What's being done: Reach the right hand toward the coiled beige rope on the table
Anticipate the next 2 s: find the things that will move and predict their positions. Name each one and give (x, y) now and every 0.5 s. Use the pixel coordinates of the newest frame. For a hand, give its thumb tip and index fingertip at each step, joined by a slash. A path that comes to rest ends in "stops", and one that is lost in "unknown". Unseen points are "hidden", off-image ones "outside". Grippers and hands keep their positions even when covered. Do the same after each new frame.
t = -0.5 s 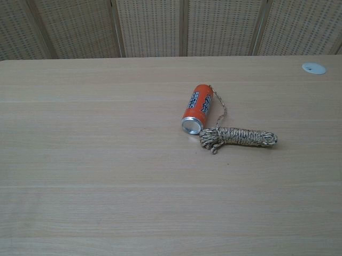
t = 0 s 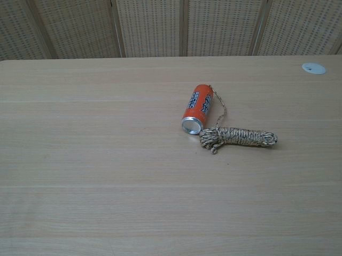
robot hand: outside (321, 143)/(306, 81) (270, 161)/(259, 108) (243, 163)/(237, 124) (236, 147)/(242, 128)

